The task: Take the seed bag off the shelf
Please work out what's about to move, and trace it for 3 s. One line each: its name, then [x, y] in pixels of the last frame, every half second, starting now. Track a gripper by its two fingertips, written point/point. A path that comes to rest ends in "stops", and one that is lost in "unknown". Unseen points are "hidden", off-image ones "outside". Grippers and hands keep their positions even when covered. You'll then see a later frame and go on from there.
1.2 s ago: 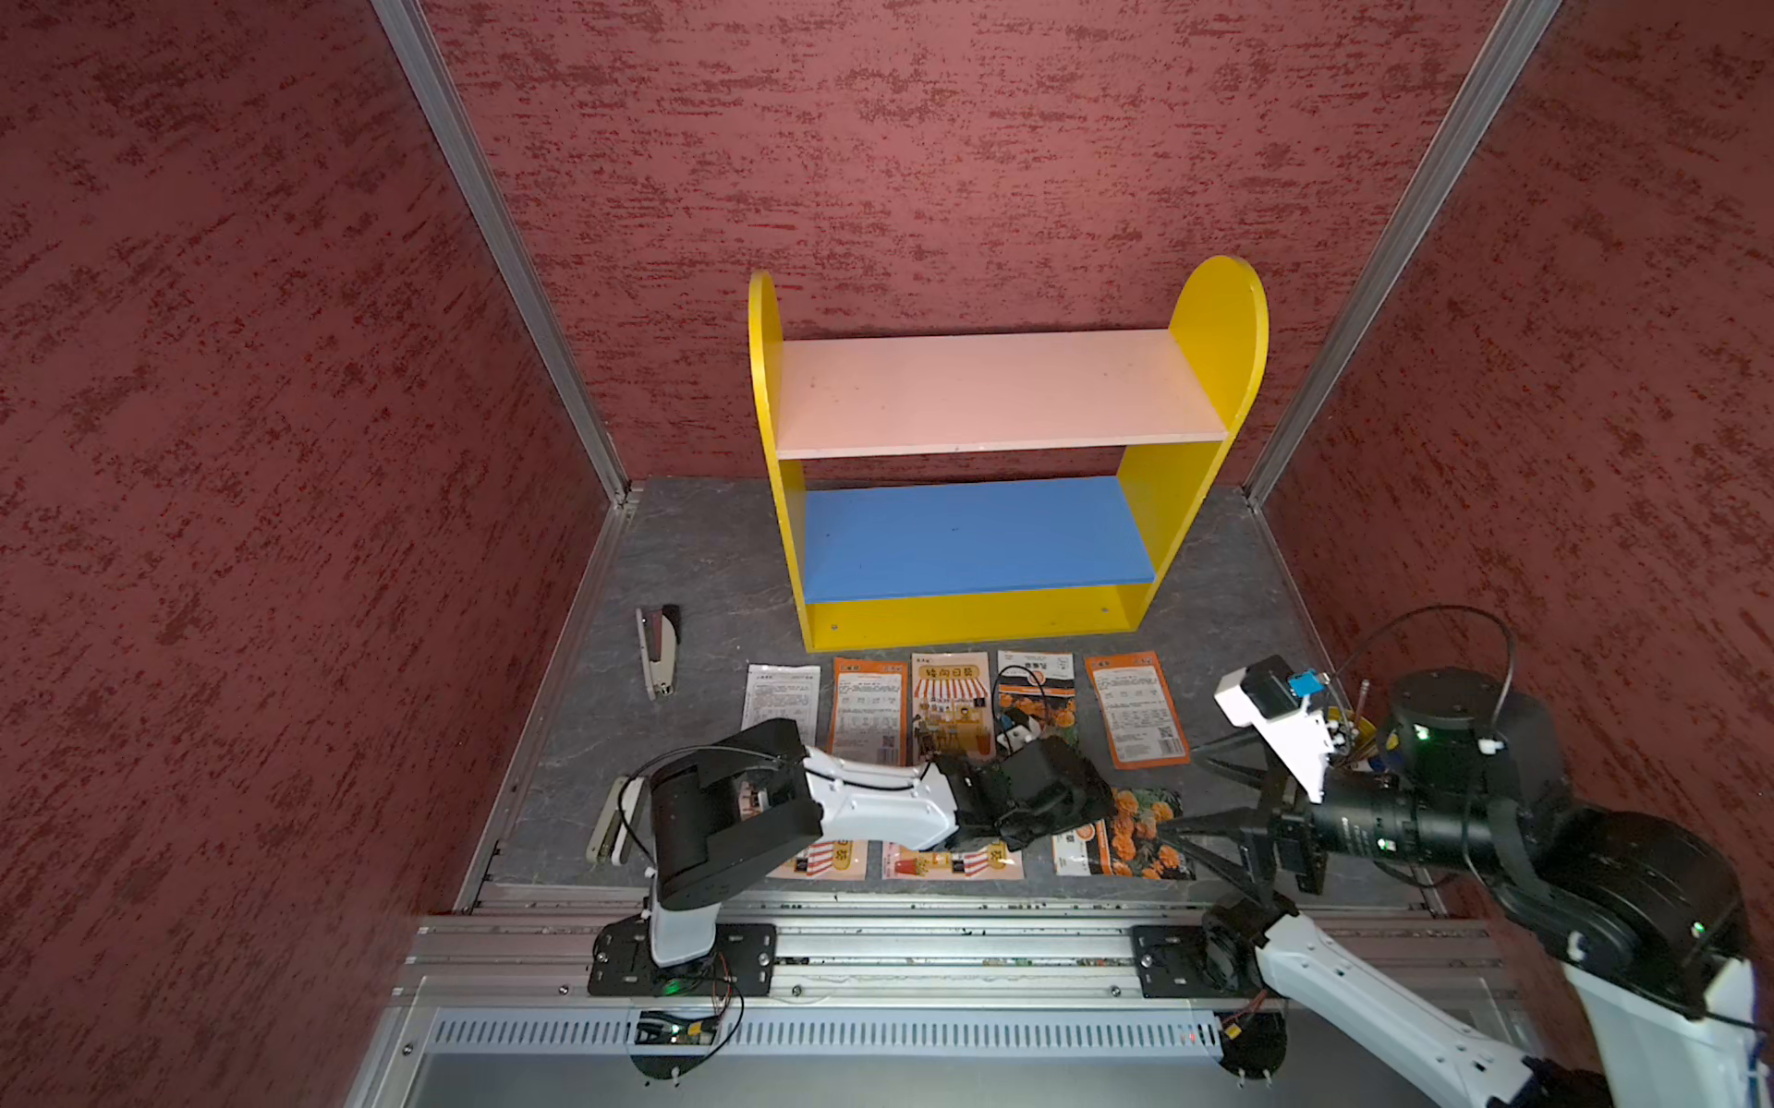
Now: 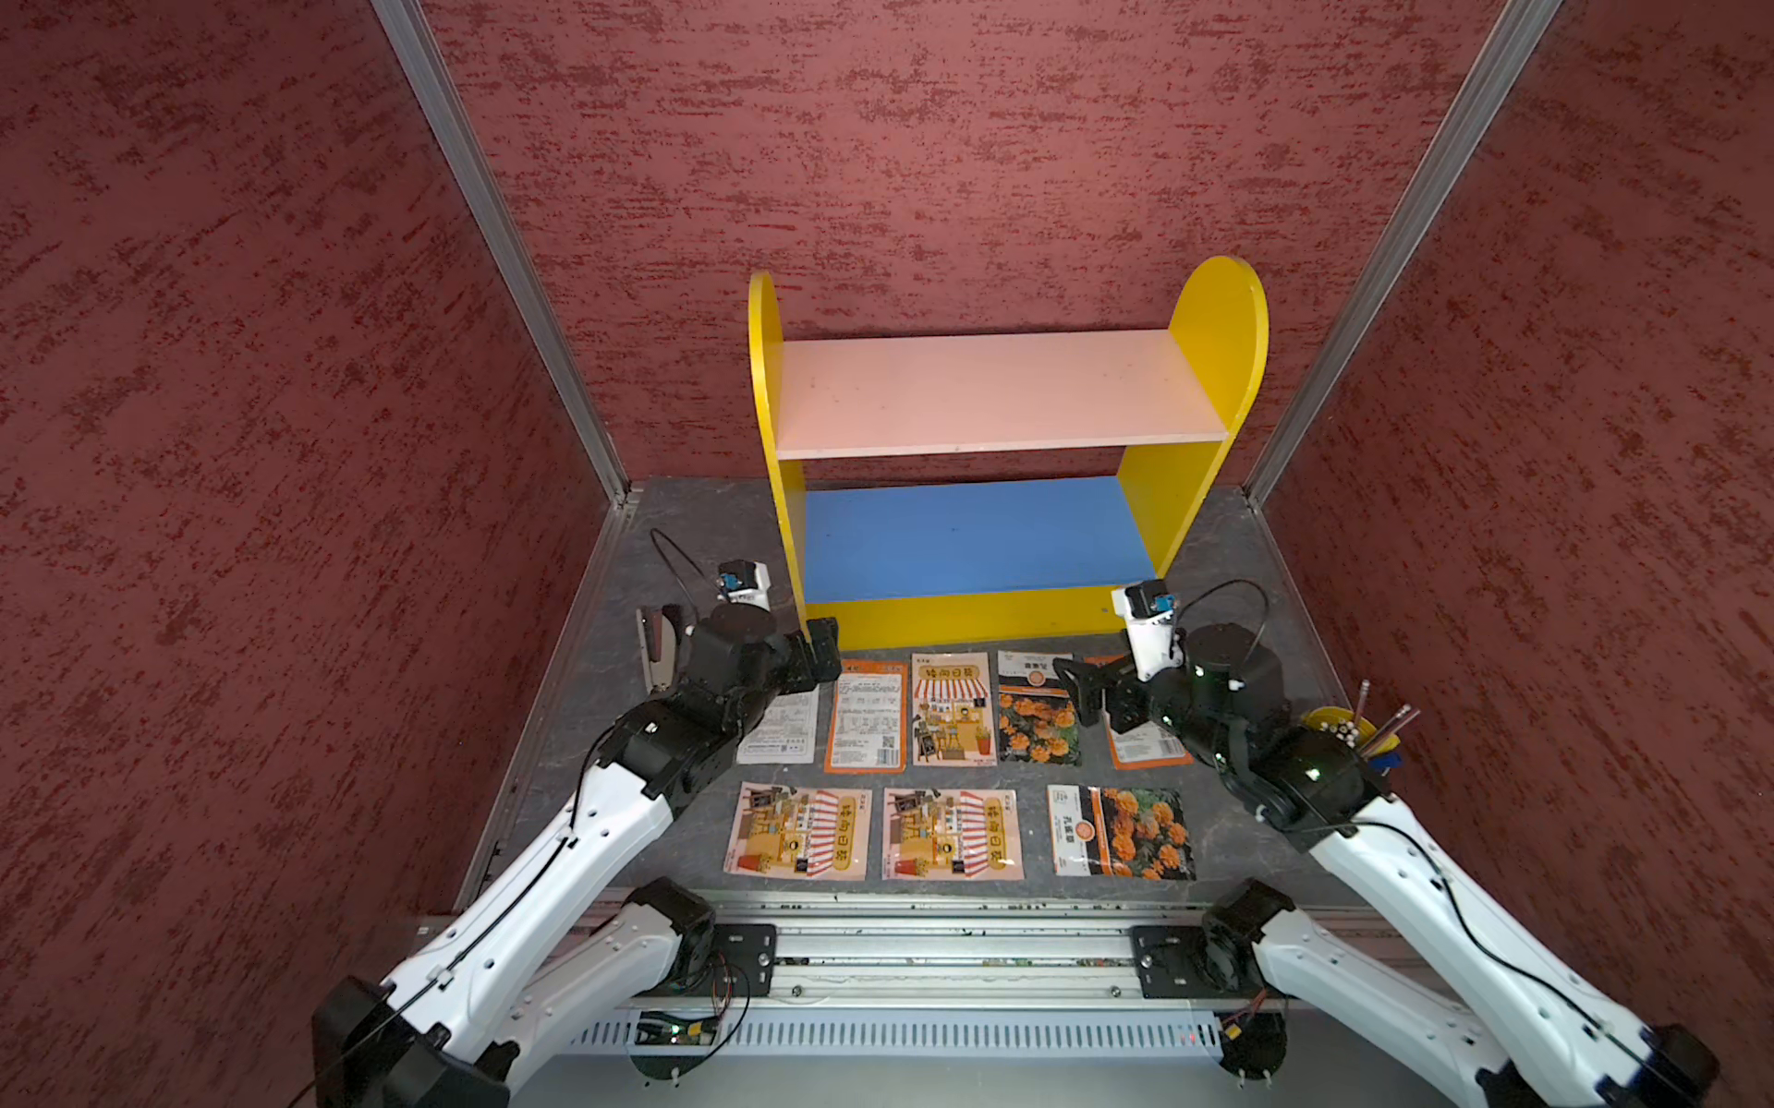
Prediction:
robot's left gripper: [763, 636]/[834, 624] [677, 652]/[747, 634] [657, 655]/[720, 638] [709, 623]/[771, 624] stops
robot's right gripper: [1056, 664]/[1120, 636] [1107, 623]/[1178, 616] stops

